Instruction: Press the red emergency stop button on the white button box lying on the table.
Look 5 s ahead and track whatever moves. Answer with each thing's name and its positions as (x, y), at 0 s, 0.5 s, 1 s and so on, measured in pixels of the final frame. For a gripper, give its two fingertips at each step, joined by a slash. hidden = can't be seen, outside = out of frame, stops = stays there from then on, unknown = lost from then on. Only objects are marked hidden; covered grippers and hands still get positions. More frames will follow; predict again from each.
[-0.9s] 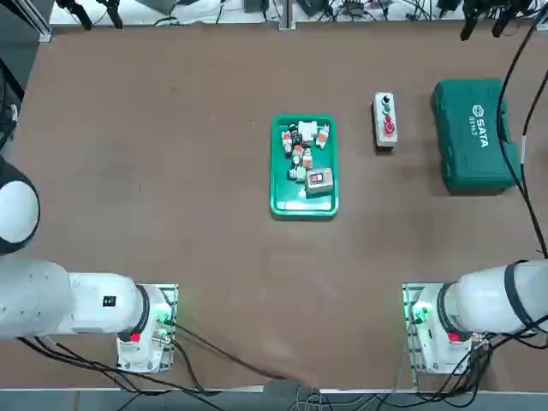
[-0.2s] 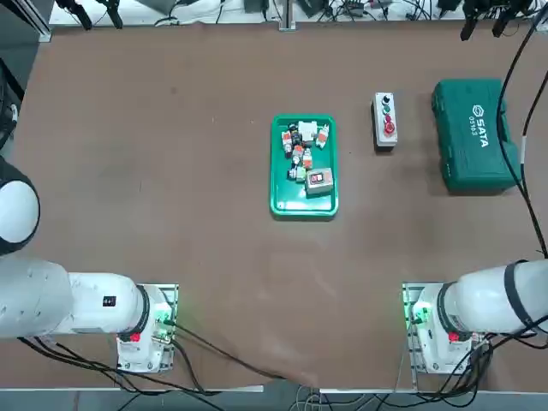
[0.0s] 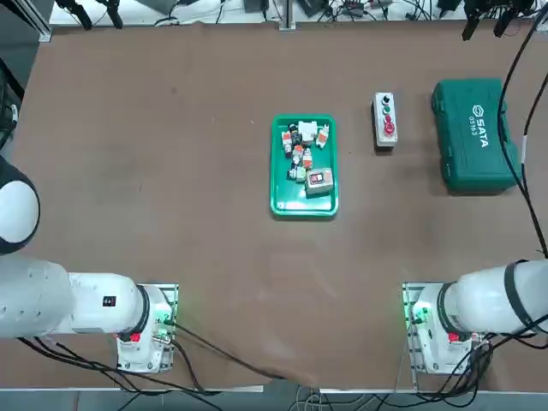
right gripper: (465, 39)/(497, 36) (465, 38)/(497, 34) (463, 38)/(495, 35) (465, 44)/(489, 42) (463, 53)/(480, 52) (458, 66)/(467, 66) (428, 89)/(434, 88) (400, 114)/(404, 115) (392, 123)/(397, 123) (389, 126)/(393, 126) (387, 127)/(392, 128)

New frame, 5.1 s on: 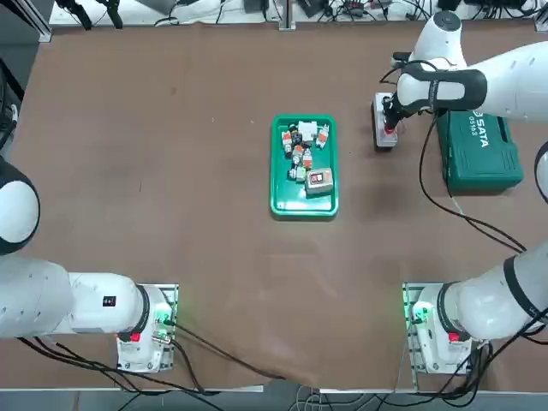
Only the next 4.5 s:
right gripper: (387, 128)/(391, 128) (386, 128)/(390, 128) (384, 128)/(389, 128) (385, 126)/(390, 127) (387, 124)/(392, 125) (408, 92)/(417, 92) (426, 67)/(450, 71) (456, 39)/(488, 44) (475, 39)/(508, 37) (470, 45)/(502, 41)

